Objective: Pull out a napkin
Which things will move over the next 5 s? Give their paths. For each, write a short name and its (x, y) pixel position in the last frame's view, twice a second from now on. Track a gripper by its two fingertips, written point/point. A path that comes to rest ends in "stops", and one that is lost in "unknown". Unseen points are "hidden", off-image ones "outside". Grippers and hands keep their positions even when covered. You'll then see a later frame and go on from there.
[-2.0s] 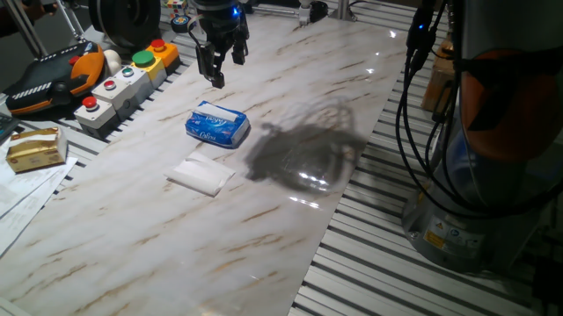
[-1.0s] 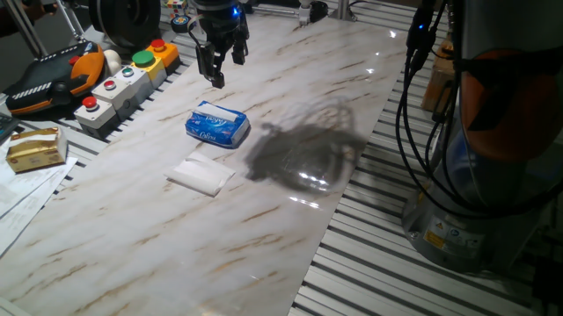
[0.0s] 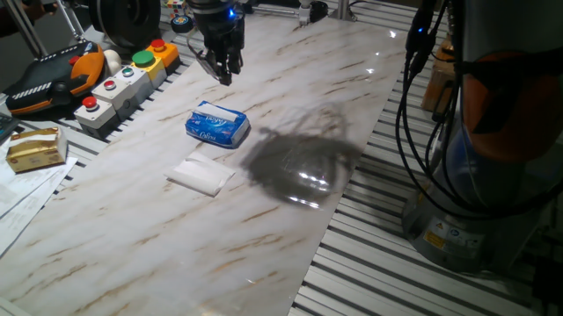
gripper: (226, 82)/(235, 72) (230, 78)/(230, 78) (229, 84)/(229, 84) (229, 86)/(229, 86) (228, 87)/(228, 87) (227, 90)/(227, 90) (226, 94)/(226, 94) (226, 94)/(226, 94) (226, 94)/(226, 94) (224, 98)/(224, 98) (222, 103)/(222, 103)

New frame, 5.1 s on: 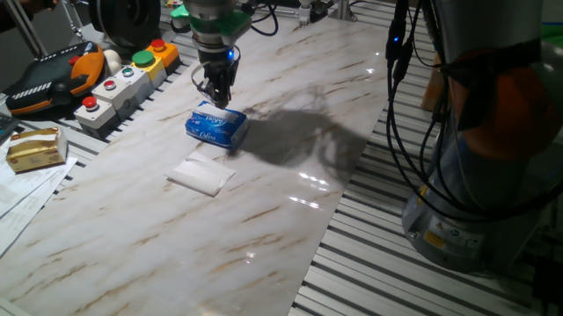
gripper: (221, 104)/(221, 104) (220, 105)/(220, 105) (215, 110)/(221, 104) (216, 113)/(222, 106) (215, 115)/(225, 104) (217, 118)/(228, 107) (219, 120)/(230, 110) (219, 121)/(229, 111) (219, 121)/(228, 112) (223, 116)/(224, 116) (223, 115)/(223, 114)

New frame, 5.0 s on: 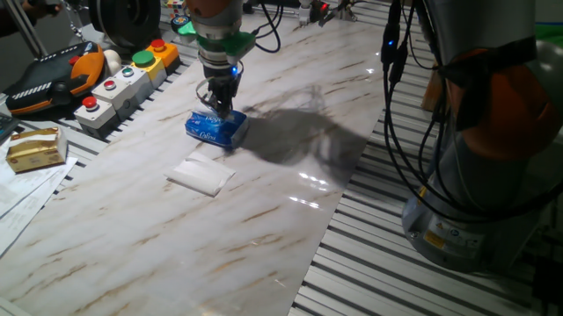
white paper napkin: (215, 112) (212, 111) (210, 111) (208, 110) (202, 111) (193, 115) (190, 115) (187, 125) (190, 134) (201, 160) (201, 161)
gripper: (223, 114)/(223, 114) (218, 109)/(218, 109) (212, 105)/(212, 105) (206, 103)/(206, 103) (202, 101)/(202, 101) (202, 95)/(202, 95) (198, 98)/(198, 98) (195, 108)/(195, 108) (191, 118)/(197, 113) (189, 117)/(201, 106) (196, 107)/(206, 97)

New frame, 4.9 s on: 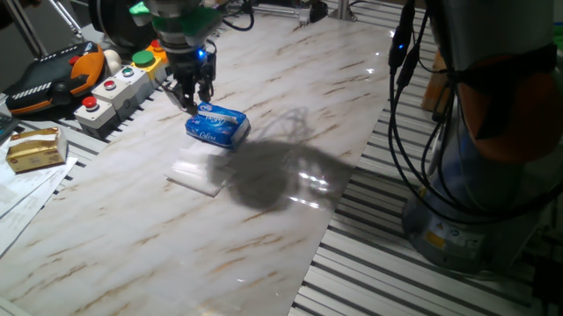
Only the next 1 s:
gripper: (193, 110)/(205, 100) (203, 103)/(211, 95) (212, 91)/(215, 89)

